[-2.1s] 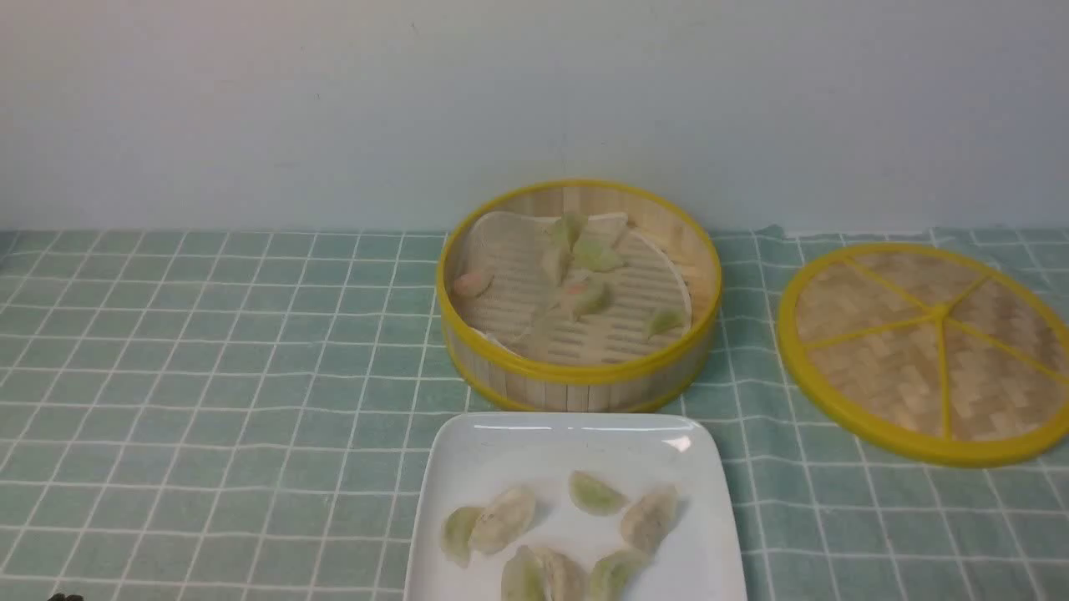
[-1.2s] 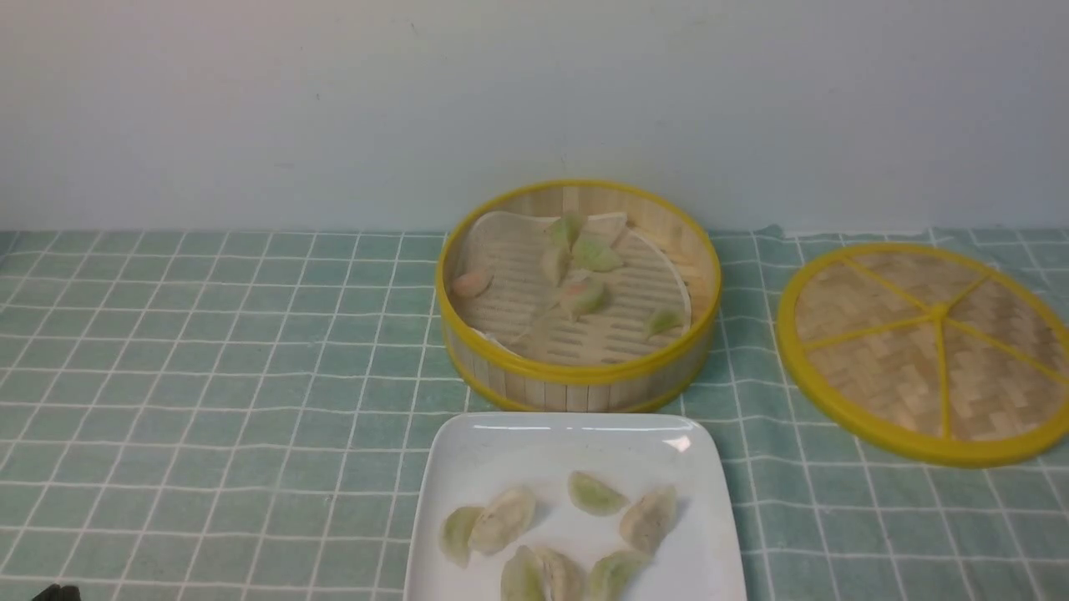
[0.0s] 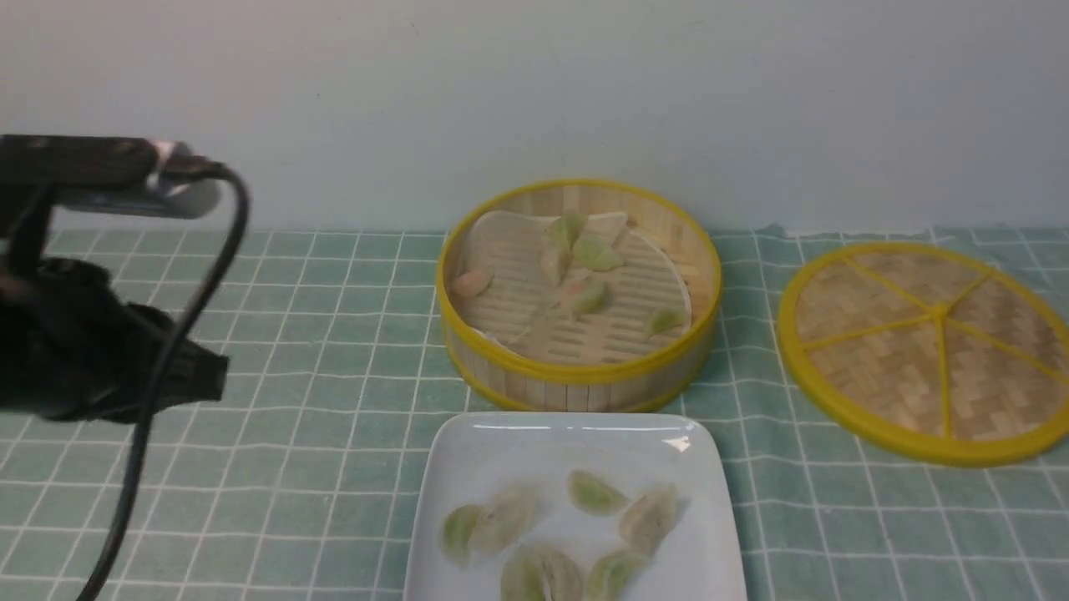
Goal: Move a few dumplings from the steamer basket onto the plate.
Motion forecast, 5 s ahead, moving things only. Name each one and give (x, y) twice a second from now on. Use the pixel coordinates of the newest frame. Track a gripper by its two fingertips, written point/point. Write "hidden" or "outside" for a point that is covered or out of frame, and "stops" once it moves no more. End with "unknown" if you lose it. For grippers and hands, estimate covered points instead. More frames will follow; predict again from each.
pale pink dumpling: (473, 282) (473, 282) hidden hidden hidden (466, 237) hidden (542, 494) (557, 512) stops
robot's left gripper: (216, 378)/(216, 378) (416, 267)/(416, 267) (476, 232)/(501, 245) (468, 258)/(495, 287) (475, 281)/(485, 291) (479, 216)/(491, 225) (500, 394)/(512, 403) (558, 438)/(585, 469) (475, 314)/(476, 314) (233, 441)/(233, 441) (196, 487)/(196, 487)
robot's right gripper: outside outside (1063, 416)/(1063, 416) (1063, 413)/(1063, 413) (1063, 413)/(1063, 413) (1062, 426)/(1062, 426) (1063, 413)/(1063, 413) (1064, 404)/(1064, 404) (964, 296)/(964, 296) (673, 250)/(694, 239) (641, 325)/(681, 296)

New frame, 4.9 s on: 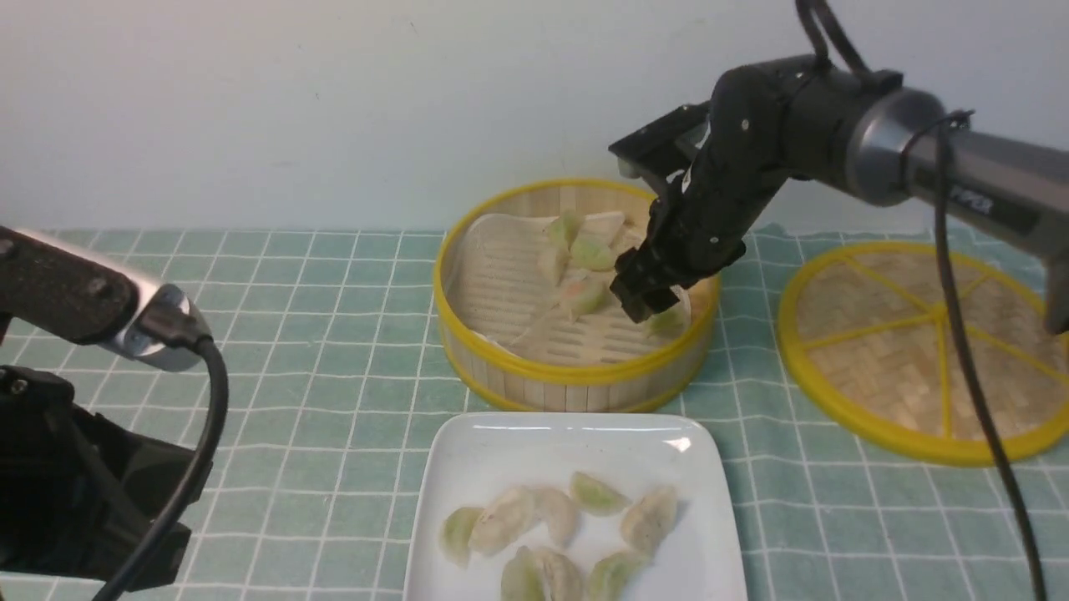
small green dumpling: (665, 321) hidden hidden hidden hidden (627, 450) (606, 457) stops
robot's left gripper: (198, 476)/(198, 476) (193, 500)/(193, 500) (193, 499)/(193, 499) (195, 494)/(195, 494) (194, 499)/(194, 499) (192, 512)/(192, 512) (211, 443)/(211, 443) (263, 326)/(263, 326) (177, 348)/(177, 348) (136, 408)/(136, 408) (69, 393)/(69, 393)
robot's right gripper: (635, 312)/(676, 284) (640, 342)/(673, 317) (638, 276)/(668, 256) (630, 252)/(666, 235) (596, 462)/(629, 440) (610, 431)/(651, 405) outside outside outside stops

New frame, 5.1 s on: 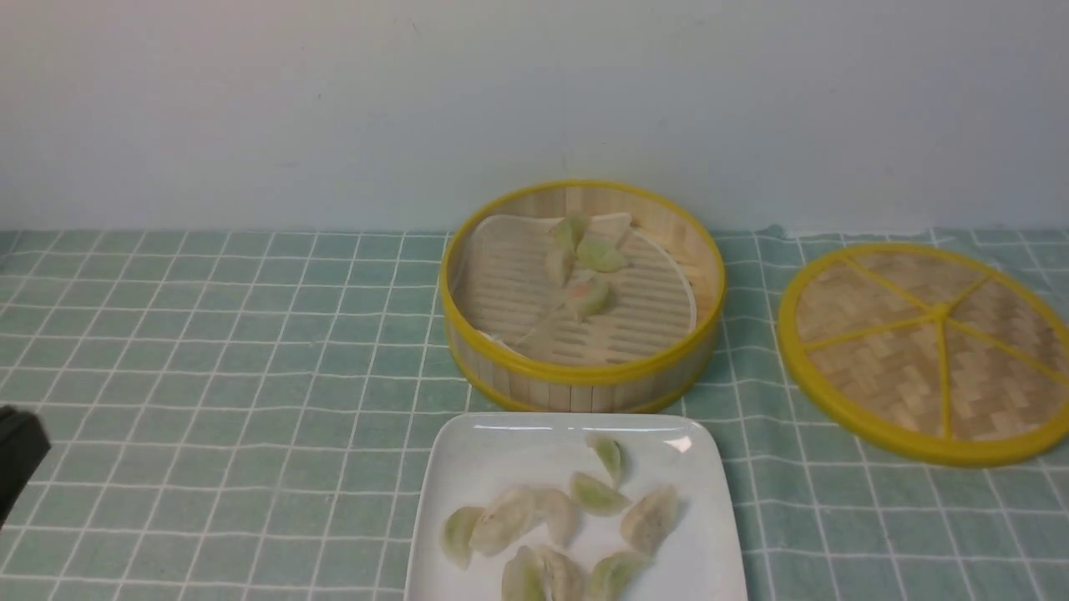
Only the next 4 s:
robot's left gripper: (41, 428)/(41, 428) outside outside stops

